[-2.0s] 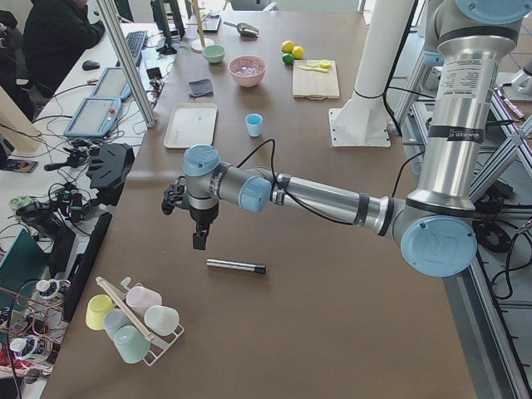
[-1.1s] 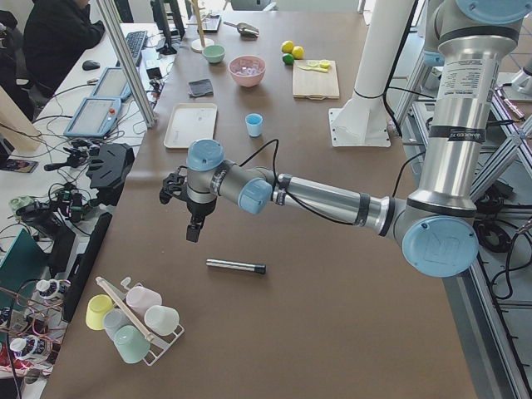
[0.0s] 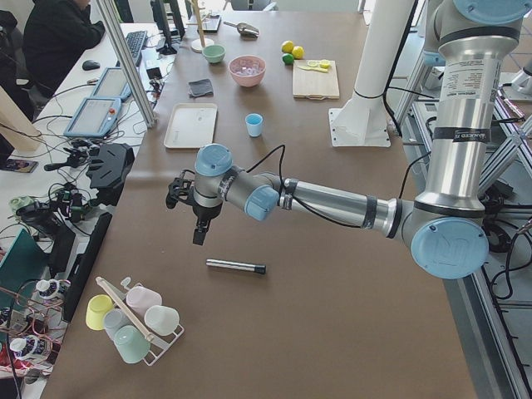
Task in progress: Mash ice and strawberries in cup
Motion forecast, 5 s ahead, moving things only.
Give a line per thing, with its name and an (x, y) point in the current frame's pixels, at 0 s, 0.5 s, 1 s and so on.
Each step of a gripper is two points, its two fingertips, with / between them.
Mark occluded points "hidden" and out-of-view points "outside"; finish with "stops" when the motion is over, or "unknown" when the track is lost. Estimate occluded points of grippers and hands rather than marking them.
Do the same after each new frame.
robot's left gripper: (199, 242)/(208, 218) (198, 231)/(207, 208) (195, 225)/(205, 203) (193, 224)/(203, 202) (187, 225)/(198, 203) stops
robot's right gripper: (249, 8)/outside (241, 13)/(240, 6) (242, 49)/(243, 42) (246, 68)/(247, 60) (246, 73)/(246, 65) (247, 74)/(247, 65) (248, 74)/(248, 66) (250, 76)/(250, 69) (250, 75)/(250, 72) (250, 74)/(250, 71) (249, 65)/(249, 62)

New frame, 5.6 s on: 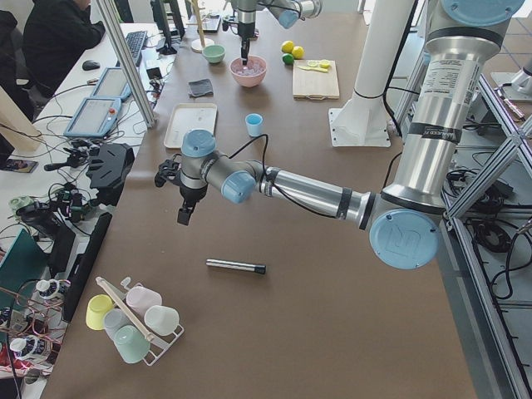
clear ice cube: (244, 64) (246, 82) (248, 99) (250, 113) (254, 116) hidden hidden hidden hidden hidden hidden
robot's right gripper: (244, 66)/(245, 62) (242, 95)/(243, 92) (245, 109)/(246, 105) (250, 114)/(251, 110) (252, 116)/(253, 111) (248, 112)/(250, 101) (241, 76)/(240, 66) (237, 65)/(234, 54) (240, 64)/(236, 54) (246, 70)/(241, 59) (249, 74)/(244, 65)

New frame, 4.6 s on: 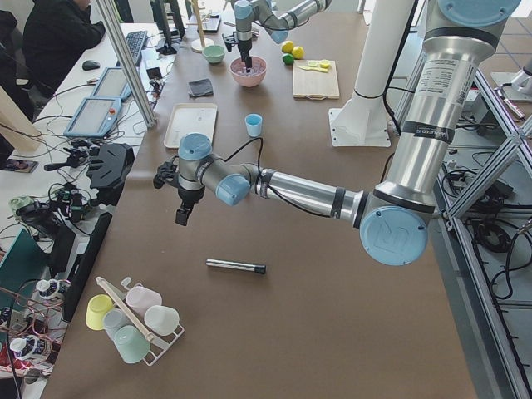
clear ice cube: (250, 74) (250, 74) (250, 74) (250, 74) (249, 73) (244, 61) (239, 57) (242, 81) (244, 104) (247, 109) (250, 114)
robot's right gripper: (247, 71)/(242, 61) (249, 75)/(244, 65) (249, 76)/(245, 66) (249, 76)/(245, 69) (248, 75)/(245, 68) (242, 60)/(240, 53) (239, 58)/(238, 51) (239, 81)/(241, 73) (244, 107)/(245, 98) (248, 114)/(249, 105) (250, 116)/(251, 107)

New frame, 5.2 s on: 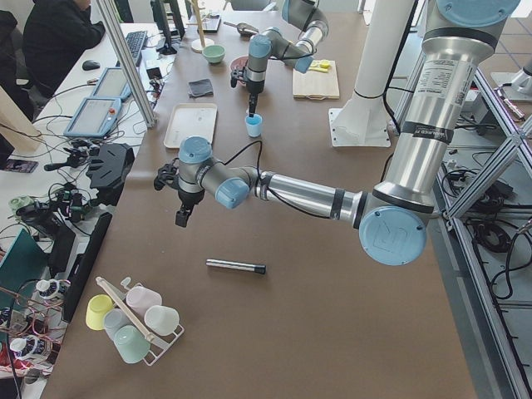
robot's left gripper: (184, 225)/(195, 205) (183, 224)/(195, 204) (183, 223)/(195, 203) (183, 223)/(195, 203) (184, 223)/(195, 203) (183, 222)/(195, 202) (183, 221)/(195, 201) (183, 222)/(195, 202) (184, 223)/(195, 203) (184, 222)/(195, 202) (185, 209)/(196, 190)
robot's right gripper: (250, 116)/(251, 107) (250, 117)/(251, 108) (250, 117)/(251, 108) (251, 118)/(252, 109) (251, 118)/(251, 109) (251, 119)/(252, 110) (251, 120)/(252, 110) (251, 120)/(252, 111) (251, 120)/(252, 111) (251, 122)/(252, 111) (240, 108)/(242, 97)

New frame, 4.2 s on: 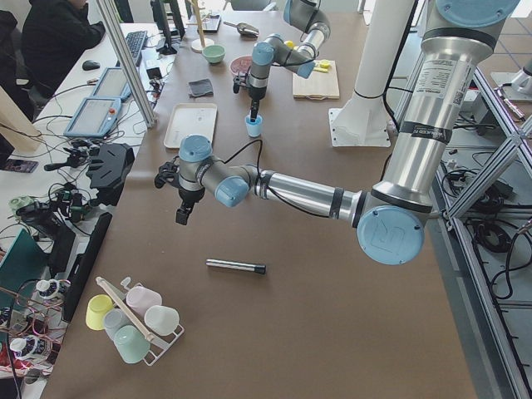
red strawberry: hidden hidden (244, 187) (244, 187) (244, 187) (244, 187) (244, 187) (244, 186) (244, 185) (242, 175) (240, 141)
robot's left gripper: (184, 223)/(196, 203) (183, 220)/(194, 200) (198, 195)/(208, 177) (225, 184)/(233, 168) (234, 186)/(241, 170) (237, 186)/(244, 170) (244, 189)/(251, 173) (242, 191)/(248, 178) (242, 191)/(247, 181) (240, 182)/(243, 177) (239, 141)/(240, 136)
robot's right gripper: (251, 121)/(252, 112) (250, 121)/(252, 108) (228, 87)/(231, 77) (219, 34)/(218, 25) (237, 9)/(233, 1) (255, 6)/outside stops

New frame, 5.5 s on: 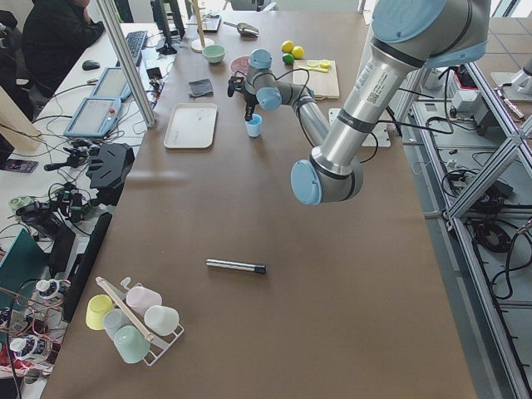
steel muddler with black tip: (236, 266) (236, 266) (236, 266) (236, 266) (236, 266) (236, 266) (236, 266) (236, 264) (237, 263) (235, 259) (228, 251)
robot's left gripper: (247, 121)/(248, 116) (249, 117)/(251, 112) (252, 118)/(253, 111) (241, 133)/(244, 117) (201, 201)/(205, 181) (188, 265)/(193, 240) (205, 272)/(211, 249) (216, 270)/(221, 248) (219, 271)/(224, 252) (221, 264)/(223, 257) (206, 242)/(208, 236)

